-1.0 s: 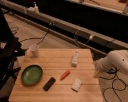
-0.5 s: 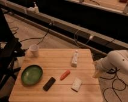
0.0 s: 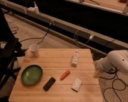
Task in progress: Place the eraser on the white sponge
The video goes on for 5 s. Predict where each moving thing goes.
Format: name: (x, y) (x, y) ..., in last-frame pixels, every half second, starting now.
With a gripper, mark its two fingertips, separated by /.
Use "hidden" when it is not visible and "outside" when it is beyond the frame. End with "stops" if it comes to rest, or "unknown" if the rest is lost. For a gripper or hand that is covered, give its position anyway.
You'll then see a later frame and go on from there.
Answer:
robot's right gripper: (94, 77)/(93, 64) (94, 77)/(93, 64) (94, 77)/(93, 64) (93, 76)/(92, 63) (86, 77)/(84, 64) (74, 77)/(71, 65) (62, 82)/(56, 70) (60, 85)/(54, 73) (57, 83)/(51, 72) (54, 84)/(48, 74) (54, 84)/(47, 75)

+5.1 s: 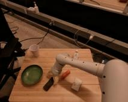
black eraser: (49, 84) (49, 83) (50, 81) (57, 78) (62, 77) (67, 77) (72, 79) (76, 83) (77, 84) (77, 84) (77, 85)
robot's right gripper: (54, 84)/(47, 75) (52, 80)/(50, 77) (54, 77)/(53, 76) (63, 74)/(62, 73) (64, 73)/(63, 72) (70, 73)/(70, 73) (78, 79)/(78, 78) (82, 85)/(83, 81) (82, 90)/(83, 77) (82, 90)/(83, 76) (84, 88)/(86, 73)

